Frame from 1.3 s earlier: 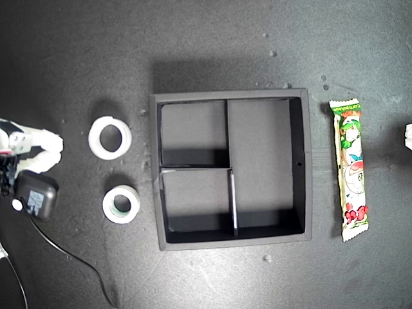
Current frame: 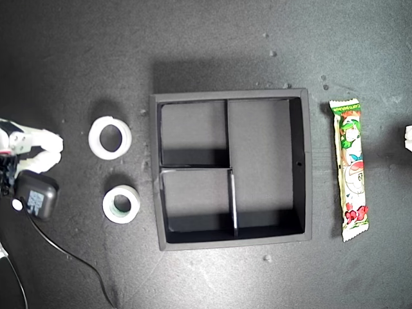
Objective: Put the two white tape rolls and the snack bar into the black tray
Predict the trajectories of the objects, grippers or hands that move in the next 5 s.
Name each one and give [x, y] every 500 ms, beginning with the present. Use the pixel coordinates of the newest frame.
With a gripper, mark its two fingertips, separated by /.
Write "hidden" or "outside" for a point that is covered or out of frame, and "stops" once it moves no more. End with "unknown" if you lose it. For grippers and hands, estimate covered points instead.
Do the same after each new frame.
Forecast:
thin white tape roll: [110, 138] [110, 138] [110, 138] [110, 138] [110, 138] [110, 138] [105, 134] [98, 128] [144, 127] [191, 126] [190, 127]
colorful wrapped snack bar: [351, 170] [351, 170] [351, 170] [351, 170] [351, 170] [351, 170] [351, 170] [350, 169] [345, 187] [341, 205] [290, 200]
robot's left gripper: [55, 153]/[55, 153] [55, 153]/[55, 153] [58, 149]/[59, 147] [108, 130]/[108, 129] [89, 155]/[94, 141] [95, 170]/[102, 157] [100, 157]/[107, 146] [96, 144]/[97, 142] [158, 165]/[160, 163] [173, 146]/[175, 144] [173, 147]/[174, 145]
robot's right gripper: [407, 144]/[407, 144] [407, 144]/[407, 144] [409, 115]/[410, 114] [403, 55]/[403, 55] [404, 101]/outside [356, 157]/[341, 142] [356, 188]/[337, 179] [357, 174]/[341, 167] [362, 191]/[357, 189] [334, 206]/[328, 206] [280, 199]/[274, 200]

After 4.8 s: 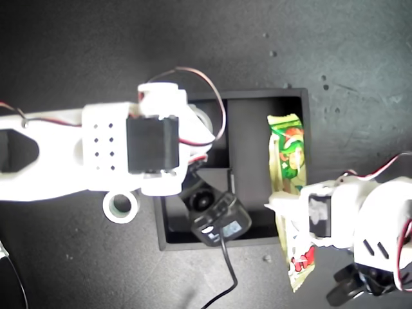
thick white tape roll: [121, 204] [121, 204] [121, 204] [121, 204] [121, 204] [118, 202] [124, 200] [173, 200] [196, 199] [192, 201] [192, 201]
colorful wrapped snack bar: [292, 199] [284, 193] [272, 176] stops
robot's left gripper: [173, 146]/[174, 145] [172, 147]/[187, 134] [123, 146]/[141, 127] [89, 236]/[103, 222] [107, 233]/[120, 221] [109, 213]/[116, 206] [119, 216]/[121, 214] [182, 218]/[183, 216] [184, 216]/[189, 211] [166, 214]/[176, 205] [68, 157]/[68, 157]
robot's right gripper: [283, 200]/[277, 200] [284, 198]/[252, 200] [329, 172]/[309, 168] [410, 131]/[410, 131] [399, 150]/[399, 150] [392, 159]/[392, 159] [384, 166]/[384, 166] [395, 140]/[395, 140] [408, 133]/[408, 133] [407, 149]/[407, 147] [406, 152]/[406, 150]

